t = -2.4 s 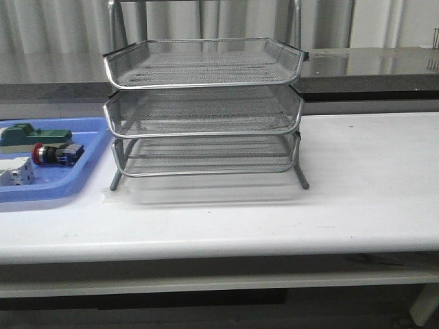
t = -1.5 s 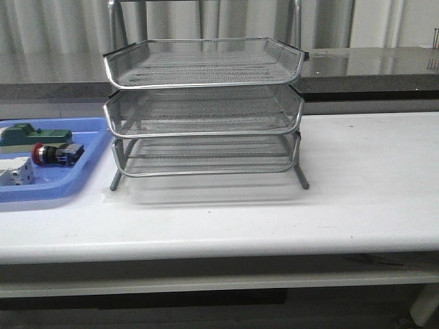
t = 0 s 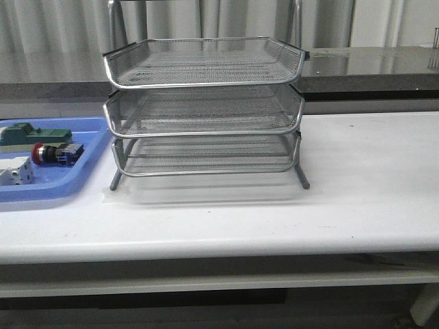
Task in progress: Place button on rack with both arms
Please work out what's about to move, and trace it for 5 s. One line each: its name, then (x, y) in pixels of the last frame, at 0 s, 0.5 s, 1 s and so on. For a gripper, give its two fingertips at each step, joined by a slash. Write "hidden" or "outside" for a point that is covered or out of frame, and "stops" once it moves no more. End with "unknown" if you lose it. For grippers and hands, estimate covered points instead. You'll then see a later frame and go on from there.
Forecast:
silver mesh tray: (204, 112) (204, 112) (204, 112) (204, 112) (203, 111) (203, 111) (202, 114) (200, 124) (200, 136) (201, 141) (202, 142)
robot's right gripper: outside (407, 69)/outside (311, 88)/(335, 116) (280, 113)/(299, 139) (268, 115)/(285, 140) (269, 125)/(276, 136) (267, 126)/(274, 137) (274, 150)/(283, 162) (290, 177)/(301, 191) (290, 160)/(325, 196) (320, 165)/(366, 195)

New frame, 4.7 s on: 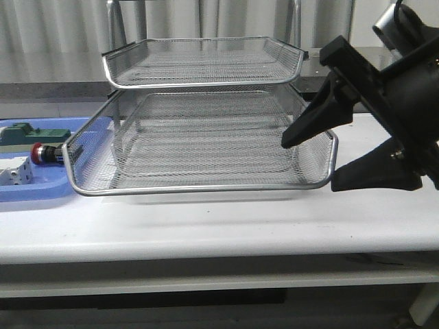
robot's right gripper: (290, 145)/(328, 181) (382, 176)/(436, 195) outside outside stops

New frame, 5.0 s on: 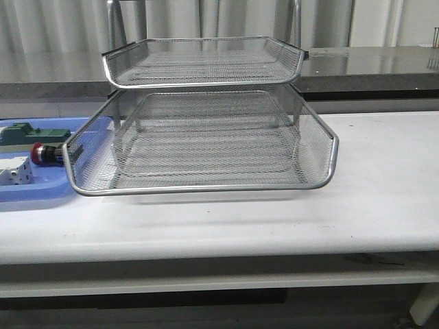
red push button switch: (57, 154) (57, 154) (57, 154) (57, 154) (57, 154) (57, 154) (57, 154) (57, 154) (56, 155) (52, 145) (45, 88)
robot's left gripper: outside outside outside/(21, 86) (35, 110)/(53, 130) (42, 138)/(56, 160) (47, 137)/(59, 161) (50, 138)/(62, 162) (54, 146)/(67, 169) (56, 151)/(67, 170) (52, 156)/(57, 166) (41, 86)/(51, 95)

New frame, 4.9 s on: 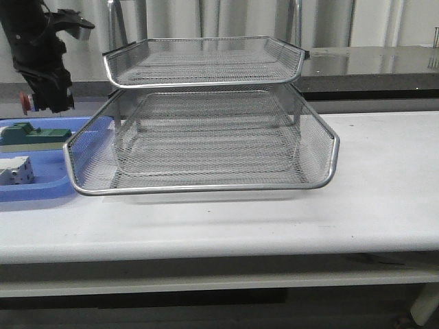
red push button switch: (47, 101) (38, 33) hidden (110, 14) (178, 101) (192, 135) (201, 151) stops
robot's left gripper: (44, 99)/(54, 108) (32, 28)/(45, 37) outside (119, 19)/(133, 26) (185, 101)/(198, 111) (184, 102)/(201, 116) (186, 99)/(204, 113) outside outside outside outside

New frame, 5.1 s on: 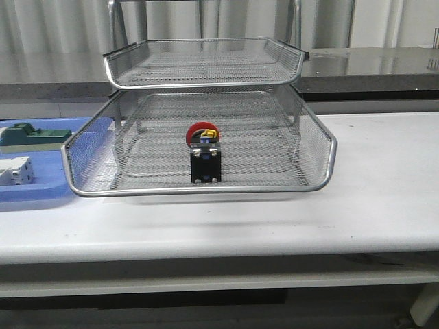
silver mesh tray: (200, 143) (200, 143) (200, 143) (200, 143) (200, 143) (200, 143) (202, 133) (203, 123) (204, 114) stops
red push button switch: (204, 152) (204, 152) (204, 152) (204, 152) (204, 152) (204, 152) (205, 139) (207, 125) (207, 114) stops
robot's right gripper: outside outside outside outside (325, 179)/(325, 179) (252, 247)/(252, 247) (222, 235)/(222, 235) (216, 197)/(216, 197) (237, 167)/(237, 167) (237, 176)/(237, 176) (262, 105)/(262, 105)

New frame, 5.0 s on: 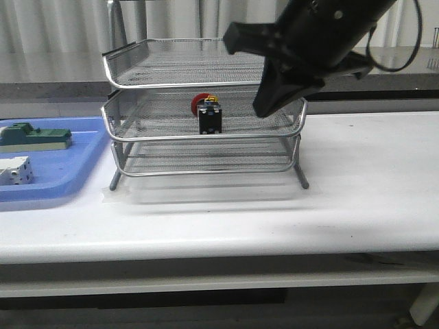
robot's right gripper: (262, 105)/(262, 105) (416, 49)/(416, 49) outside outside outside outside outside stops

